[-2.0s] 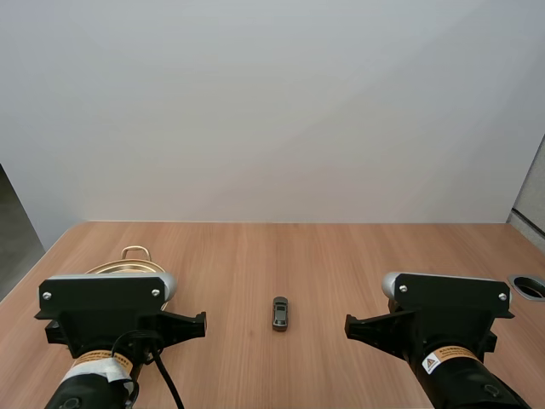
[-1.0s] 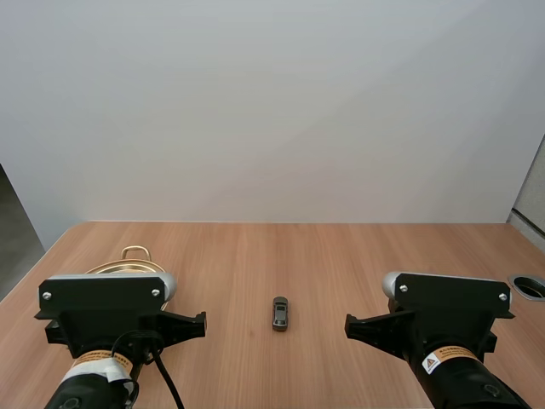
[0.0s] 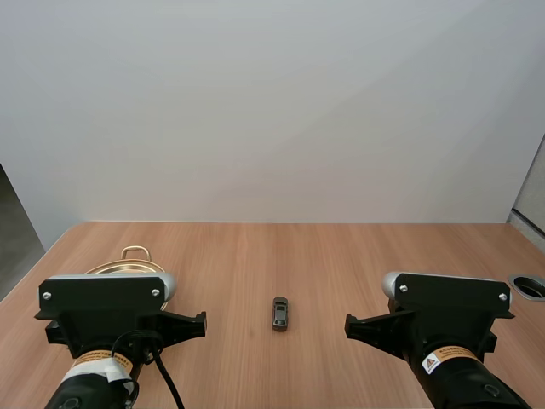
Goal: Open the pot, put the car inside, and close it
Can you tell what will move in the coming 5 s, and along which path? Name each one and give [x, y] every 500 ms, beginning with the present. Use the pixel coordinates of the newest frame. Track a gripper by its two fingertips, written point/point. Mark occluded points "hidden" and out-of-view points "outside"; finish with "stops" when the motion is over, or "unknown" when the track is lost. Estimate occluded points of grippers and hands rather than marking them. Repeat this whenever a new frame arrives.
robot's left gripper: [152, 290]/[152, 290] [152, 290]/[152, 290] [147, 236]/[147, 236] [145, 217]/[145, 217] [135, 210]/[135, 210] [96, 173]/[96, 173] [87, 250]/[87, 250] [38, 237]/[101, 253] [66, 250]/[122, 265] [80, 267]/[132, 274] [97, 265]/[147, 269]
robot's right gripper: [399, 304]/[399, 304] [396, 303]/[396, 303] [414, 249]/[414, 249] [428, 203]/[428, 203] [415, 220]/[415, 220] [417, 189]/[417, 189] [353, 220]/[353, 220] [307, 253]/[349, 250] [303, 252]/[346, 249] stops

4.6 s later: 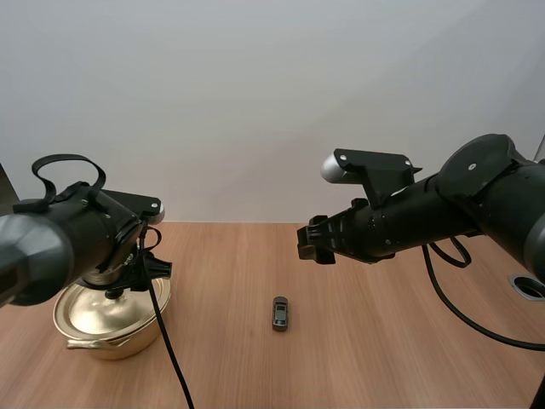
gold pot lid with black knob: [112, 299] [111, 299] [111, 299] [112, 299] [112, 285] [77, 221] [65, 211] [61, 214] stops
robot's left gripper: [84, 271]/[136, 276] [93, 264]/[144, 268] [84, 283]/[134, 285] [110, 289]/[140, 291] [112, 269]/[131, 269] [69, 184]/[92, 185] [46, 187]/[73, 188] [48, 192]/[75, 193] stops
robot's right gripper: [303, 251]/[346, 249] [303, 251]/[346, 249] [300, 248]/[343, 248] [301, 247]/[344, 246] [301, 248]/[344, 247] [284, 253]/[323, 254] [282, 296]/[316, 287] [257, 318]/[289, 293] [262, 306]/[291, 281] [262, 316]/[292, 292] [264, 330]/[294, 306]

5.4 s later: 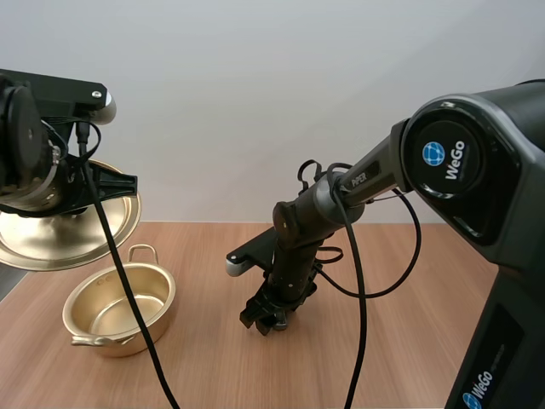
gold pot lid with black knob: [62, 215] [52, 209] [39, 205] [24, 203] [9, 200] [8, 201] [7, 203] [7, 203] [7, 203] [16, 193] [25, 182]
dark gray toy car: [280, 314] [283, 307] [252, 294] [200, 275] [148, 256] [125, 277] [106, 302] [109, 295] [129, 301] stops
robot's left gripper: [49, 192]/[76, 194] [48, 193]/[76, 195] outside/[20, 148] outside/[12, 164] outside/[10, 176] outside/[9, 176] outside/[8, 177] outside/[7, 178] outside/[7, 178] outside outside/[26, 159]
robot's right gripper: [264, 336]/[293, 312] [277, 330]/[290, 318] [253, 264]/[266, 253] [197, 268]/[211, 255] [143, 270]/[156, 254] [126, 273]/[138, 259] [100, 314]/[112, 297] [106, 307]/[119, 291] [107, 310]/[133, 277] [125, 282]/[146, 248] [214, 189]/[214, 188]

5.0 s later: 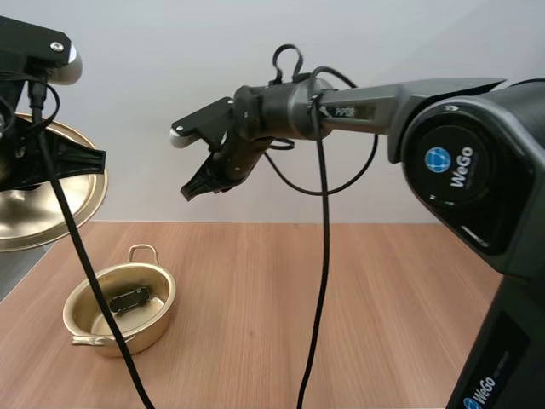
gold pot lid with black knob: [25, 182] [69, 229] [106, 269] [115, 282] [121, 292] [122, 296] stops
robot's left gripper: outside/[26, 159] [81, 231]/[104, 233] [102, 251]/[122, 254] [110, 266]/[129, 267] [117, 278]/[136, 280] [121, 288]/[139, 289] [112, 289]/[133, 291] [85, 235]/[132, 247] [68, 206]/[116, 223] [95, 215]/[97, 216] [124, 144]/[124, 144]
robot's right gripper: [214, 189]/[214, 188] [276, 134]/[276, 134] [283, 112]/[283, 112] [303, 101]/[303, 101] [304, 100]/[304, 100] [304, 100]/[304, 100] [301, 99]/[301, 99] [300, 99]/[300, 99] [300, 99]/[300, 99] [364, 133]/[364, 133] [378, 208]/[378, 208]

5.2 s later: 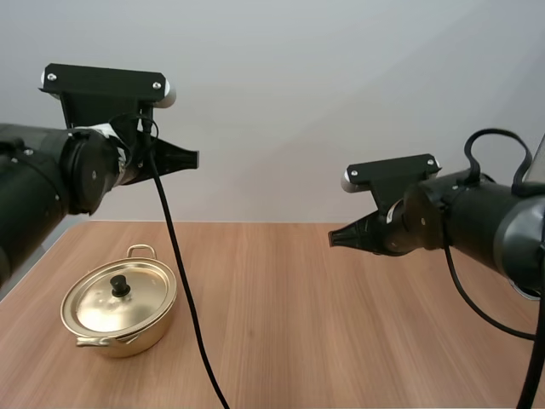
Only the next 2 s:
robot's left gripper: [147, 147]/[147, 147] [151, 178]/[151, 178] [157, 275]/[157, 275] [158, 286]/[158, 286] [158, 286]/[158, 286]
robot's right gripper: [378, 232]/[378, 232] [378, 287]/[378, 287] [394, 281]/[394, 281] [399, 299]/[399, 299] [399, 305]/[399, 305]

